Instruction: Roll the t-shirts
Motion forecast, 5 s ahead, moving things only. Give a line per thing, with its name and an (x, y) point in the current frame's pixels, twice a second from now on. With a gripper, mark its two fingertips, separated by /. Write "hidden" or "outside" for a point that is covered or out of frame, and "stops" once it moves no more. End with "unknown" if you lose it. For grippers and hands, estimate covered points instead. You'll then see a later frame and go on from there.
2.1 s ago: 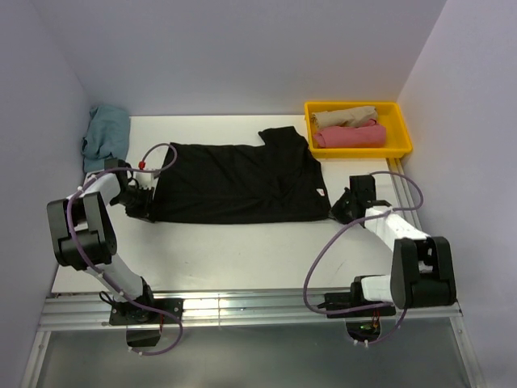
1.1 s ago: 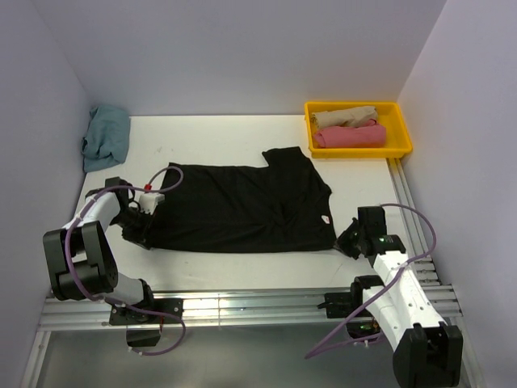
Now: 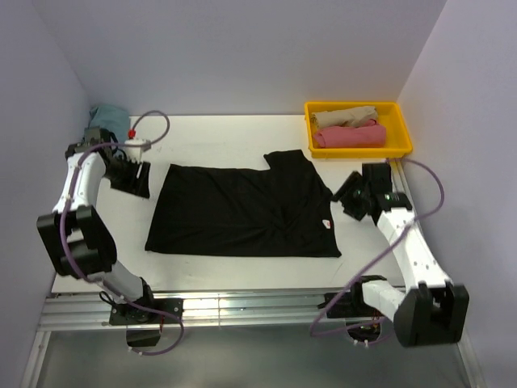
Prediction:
robot's left gripper: (136, 193)/(149, 197) (161, 170)/(172, 172) (163, 167)/(173, 169) (162, 165)/(172, 167) (162, 165)/(172, 167) (162, 166)/(172, 167) (161, 166)/(171, 168) (162, 167)/(173, 169) (169, 165)/(179, 167) (170, 165)/(177, 166) (173, 164)/(175, 164)
robot's right gripper: (331, 199)/(344, 210) (313, 177)/(320, 180) (301, 193)/(308, 195) (303, 197)/(309, 198) (306, 196)/(307, 196) (307, 194)/(307, 194) (307, 190)/(307, 190) (302, 184)/(314, 186) (313, 168)/(325, 173) (308, 161)/(319, 165) (311, 162)/(316, 164)

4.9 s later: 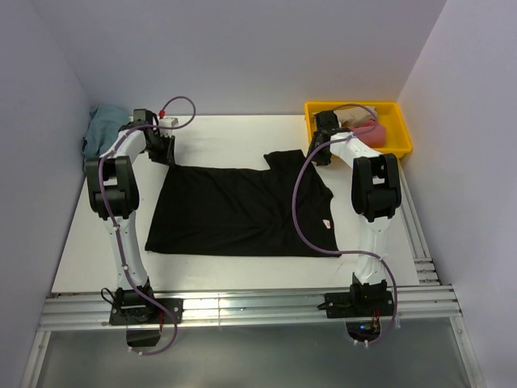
black t-shirt: (246, 209) (246, 209) (246, 209) (246, 207) (244, 212) (244, 219) (244, 222) stops
robot's left gripper: (172, 165)/(175, 165) (175, 164)/(175, 164) (174, 164)/(174, 164) (170, 157)/(170, 157) (165, 167)/(165, 167) (163, 185)/(163, 185) (161, 193)/(161, 193) (159, 187)/(159, 187) (158, 191)/(158, 191) (157, 209)/(161, 210) (151, 190)/(161, 193)
robot's right gripper: (310, 162)/(317, 164) (313, 164)/(313, 164) (314, 162)/(314, 162) (317, 157)/(317, 157) (321, 168)/(321, 168) (325, 188)/(325, 188) (326, 204)/(326, 204) (327, 199)/(327, 199) (328, 202)/(328, 202) (321, 219)/(329, 222) (317, 200)/(328, 205)

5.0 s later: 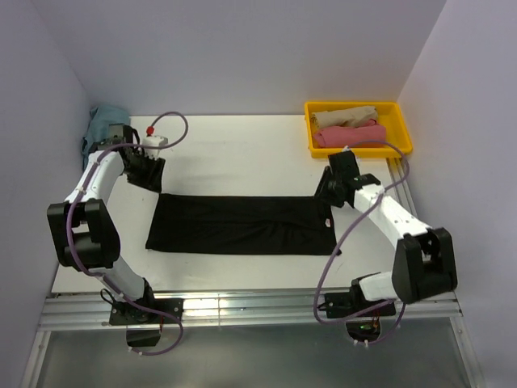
robot's left gripper: (151, 187)/(161, 191) (152, 182)/(162, 185) (153, 182)/(162, 185) (154, 182)/(162, 185) (158, 186)/(166, 189) (159, 188)/(167, 191) stops
robot's right gripper: (316, 197)/(327, 201) (310, 197)/(318, 200) (313, 198)/(313, 198) (315, 199)/(315, 199) (309, 230)/(309, 230) (306, 245)/(306, 245) (302, 245)/(310, 248) (301, 217)/(309, 220) (294, 208)/(301, 210) (289, 214)/(295, 215) (277, 227)/(283, 228)

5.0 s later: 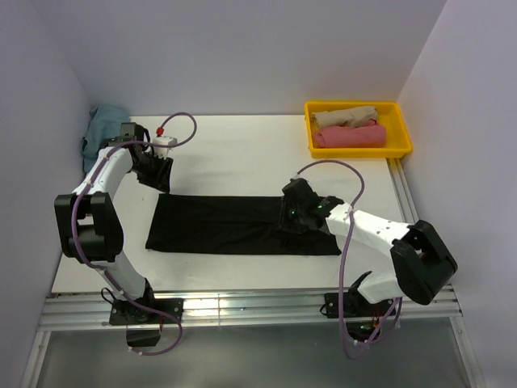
black t-shirt: (243, 225) (243, 225) (243, 225) (243, 225) (244, 226) (244, 226) (244, 226) (248, 226) (269, 222) (286, 221) (288, 221)
robot's left gripper: (162, 189)/(169, 191) (161, 188)/(169, 191) (161, 189)/(169, 191) (161, 189)/(169, 191) (161, 188)/(169, 191) (160, 189)/(170, 193) (161, 187)/(171, 192) (162, 187)/(171, 191) (162, 187)/(171, 191) (164, 191)/(173, 195) (176, 185)/(185, 188)
robot's right gripper: (276, 228)/(282, 229) (268, 229)/(275, 230) (286, 230)/(292, 231) (283, 250)/(288, 250) (293, 232)/(298, 234) (319, 207)/(334, 215) (319, 220)/(335, 228) (328, 222)/(328, 222) (351, 214)/(351, 214) (361, 208)/(374, 215) (359, 187)/(375, 199)

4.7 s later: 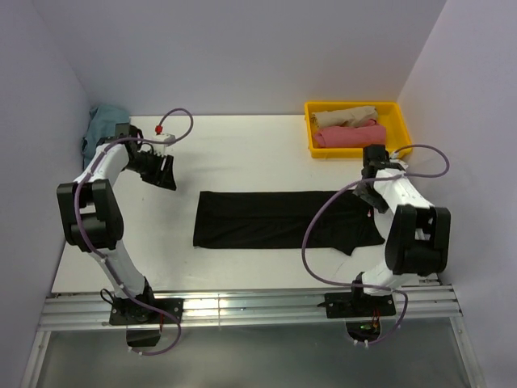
robot's left gripper: (167, 185)/(176, 188) (185, 188)/(194, 190) (199, 196)/(208, 198) (202, 195)/(209, 196) (205, 196)/(209, 197) (209, 198)/(210, 198) (206, 197)/(206, 197) (199, 194)/(202, 195) (193, 184)/(203, 187) (186, 189)/(197, 191) (188, 196)/(198, 197)
robot's right gripper: (365, 200)/(381, 211) (307, 193)/(322, 199) (208, 206)/(223, 207) (190, 228)/(202, 228) (191, 241)/(203, 240) (195, 246)/(201, 245) (191, 244)/(191, 244) (191, 243)/(191, 243) (189, 237)/(189, 237) (197, 239)/(197, 239) (200, 238)/(200, 238)

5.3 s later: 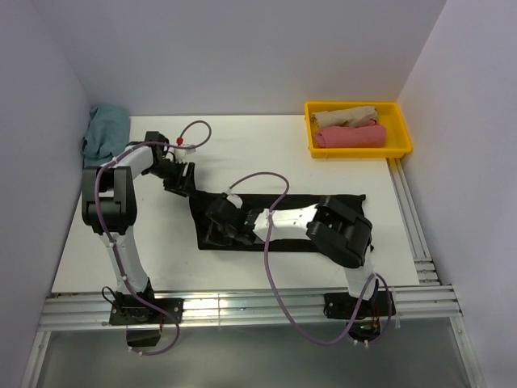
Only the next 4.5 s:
robot's left gripper: (187, 195)/(198, 196) (192, 196)/(201, 197) (202, 192)/(203, 192) (207, 193)/(209, 193) (210, 194)/(211, 194) (212, 195)/(212, 195) (214, 195)/(214, 195) (214, 195)/(214, 195) stops
robot's right gripper: (205, 240)/(205, 240) (208, 241)/(208, 241) (212, 241)/(212, 241) (213, 242)/(213, 242) (214, 239)/(216, 240) (213, 238)/(222, 241) (197, 213)/(210, 214) (207, 207)/(218, 206) (207, 208)/(214, 207) (210, 209)/(210, 209)

